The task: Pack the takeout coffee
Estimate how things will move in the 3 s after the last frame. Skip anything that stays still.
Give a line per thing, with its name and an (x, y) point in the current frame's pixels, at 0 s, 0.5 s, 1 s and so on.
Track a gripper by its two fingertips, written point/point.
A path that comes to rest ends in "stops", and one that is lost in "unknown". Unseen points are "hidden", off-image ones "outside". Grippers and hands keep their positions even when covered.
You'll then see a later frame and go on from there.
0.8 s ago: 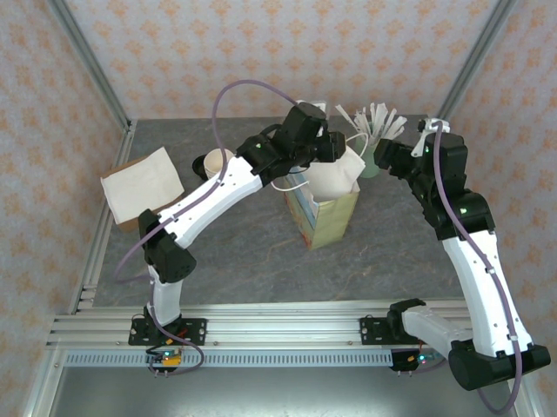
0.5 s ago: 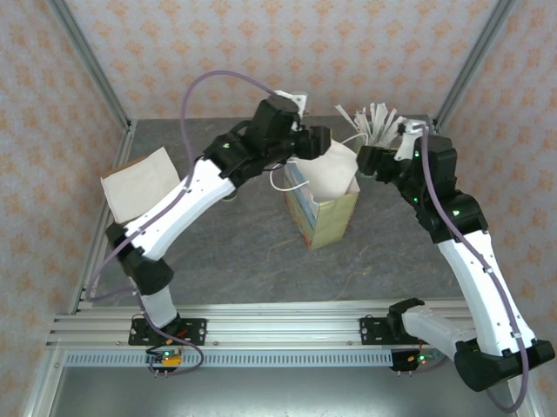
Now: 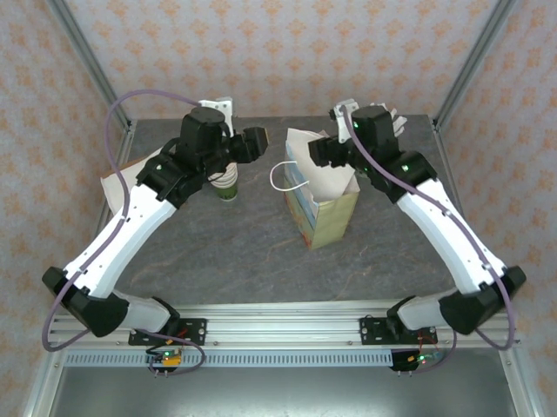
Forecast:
robot's left gripper: (240, 135)/(262, 133) (222, 138)/(245, 135) (222, 148)/(245, 145) (170, 176)/(201, 166) (135, 201)/(167, 188) (160, 197)/(191, 192) (168, 194)/(198, 192)
robot's right gripper: (315, 144)/(343, 134) (319, 148)/(328, 145) (319, 168)/(329, 165) (363, 147)/(398, 147) (399, 186)/(431, 198) (379, 194)/(410, 202) (381, 192)/(410, 201)

